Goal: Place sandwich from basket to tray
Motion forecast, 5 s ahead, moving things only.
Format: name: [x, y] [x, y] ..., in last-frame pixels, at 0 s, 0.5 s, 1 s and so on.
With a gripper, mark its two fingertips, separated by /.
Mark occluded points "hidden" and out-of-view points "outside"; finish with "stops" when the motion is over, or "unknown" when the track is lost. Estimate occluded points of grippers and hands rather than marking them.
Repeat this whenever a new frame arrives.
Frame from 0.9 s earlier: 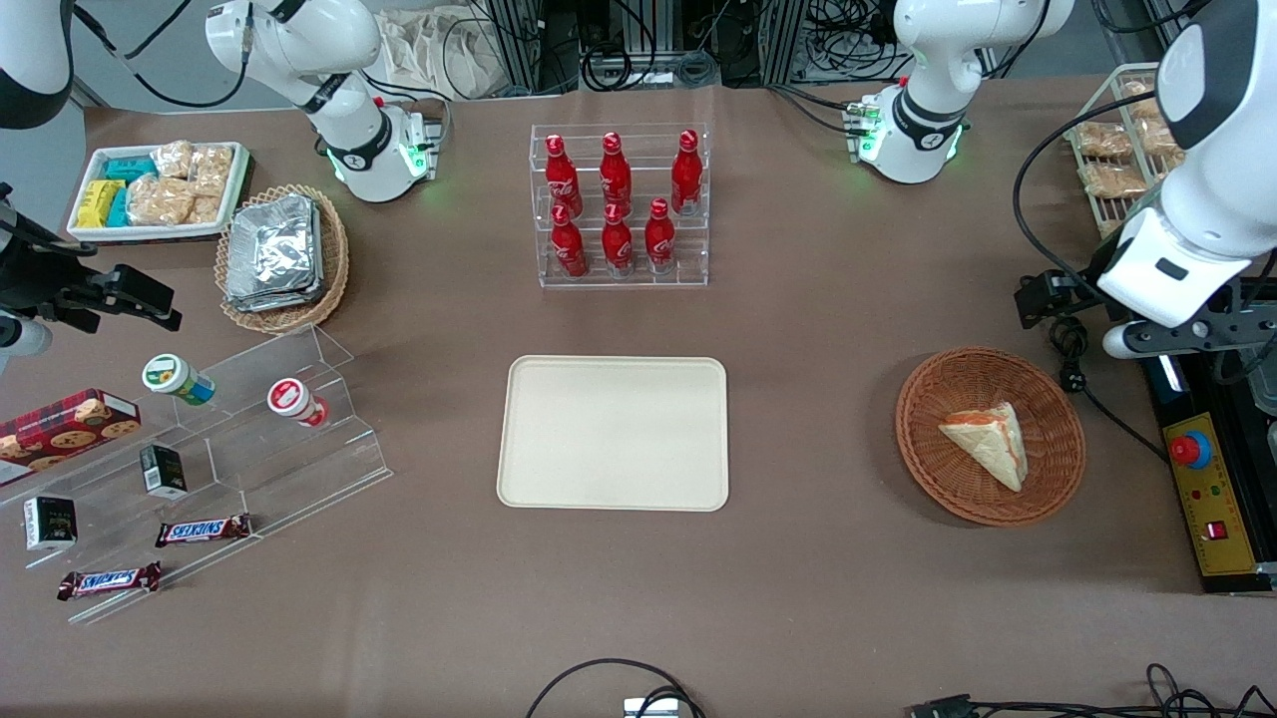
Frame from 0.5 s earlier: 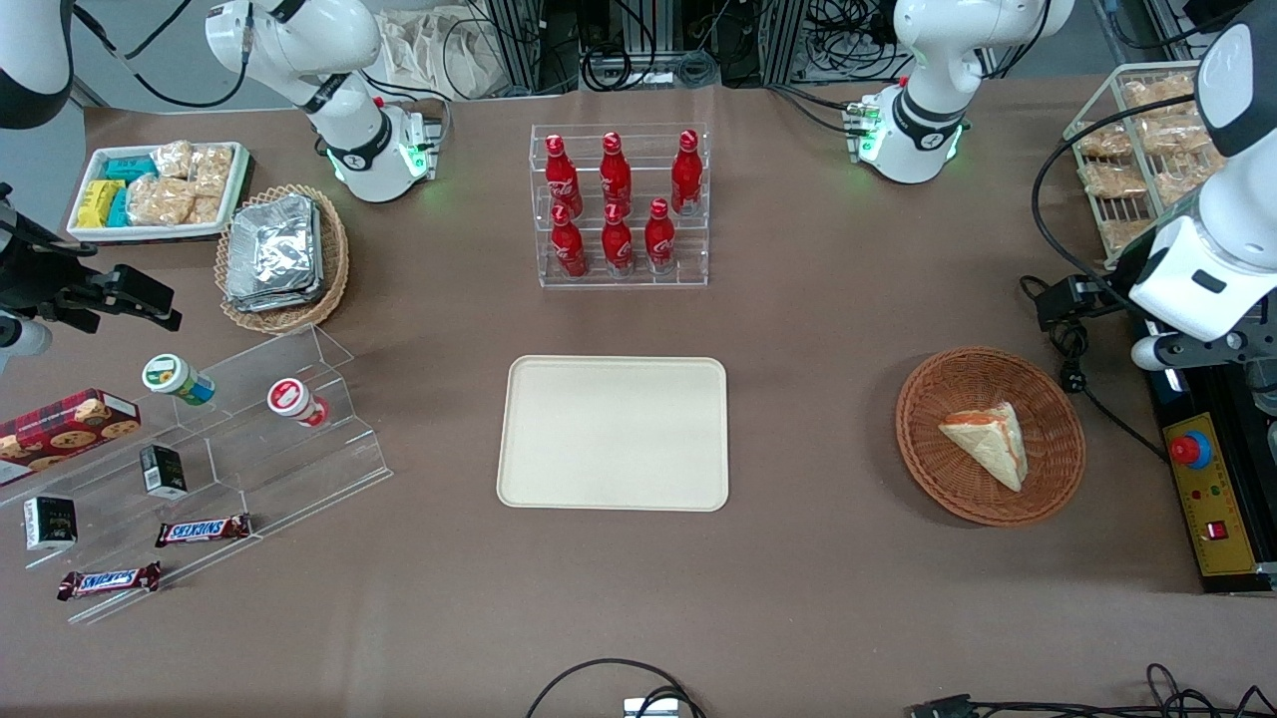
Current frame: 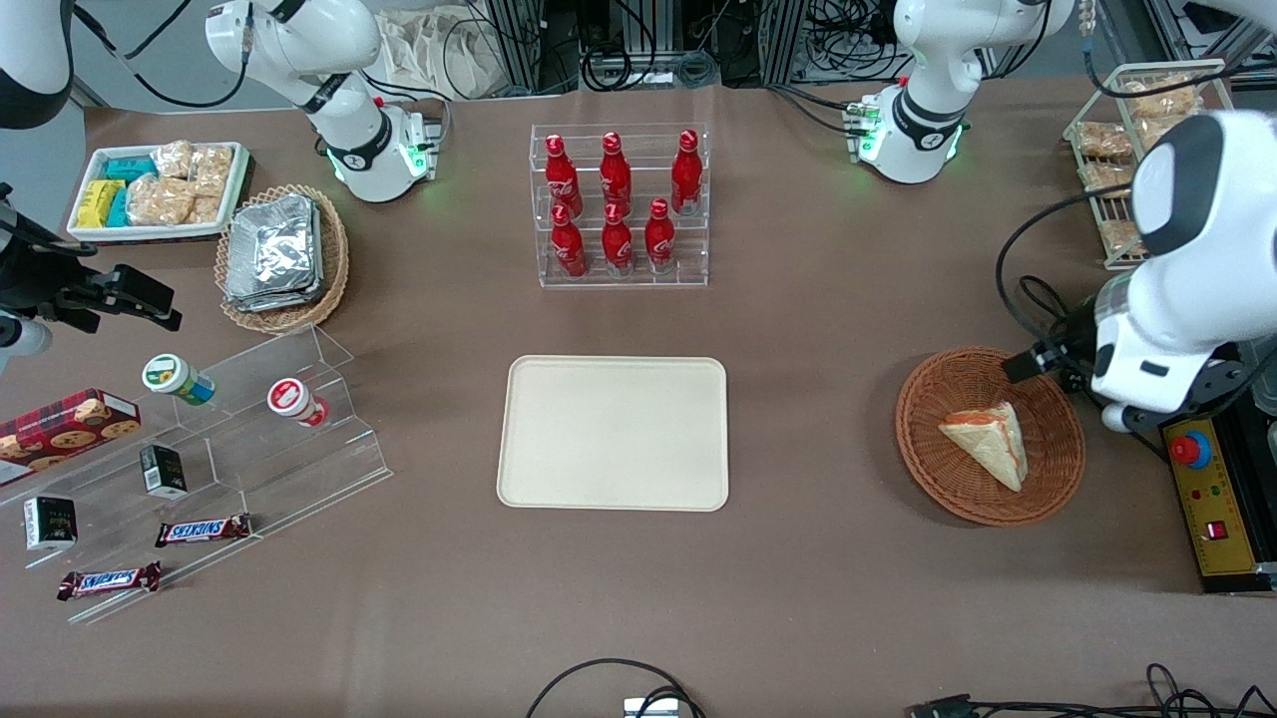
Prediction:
triangular sandwich: [990, 443] [990, 443] [990, 443] [989, 444] [987, 447] [975, 444] [897, 433] [816, 437] [737, 452] [688, 461] [688, 461]
right gripper: [1093, 383]/[1097, 415] [1071, 394]/[1076, 426] [1048, 404]/[1055, 436] [1026, 415]/[1034, 446] [1005, 427]/[1013, 455] [987, 429]/[995, 455] [906, 420]/[915, 445] [818, 429]/[833, 449] [729, 456]/[753, 464] [673, 469]/[706, 469] [733, 444]/[766, 449]

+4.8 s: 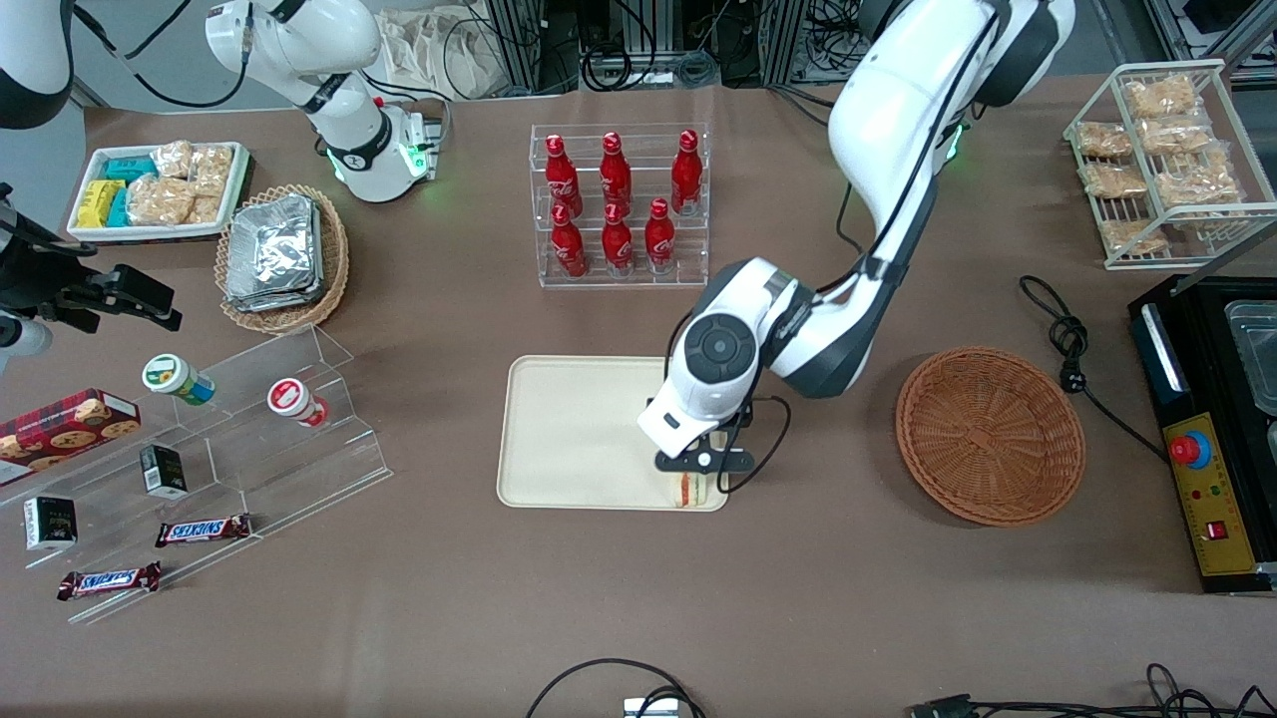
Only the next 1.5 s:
right gripper: [670, 465]/[708, 465] [806, 420]/[832, 431] [941, 375]/[956, 397] [1045, 341]/[1051, 371]

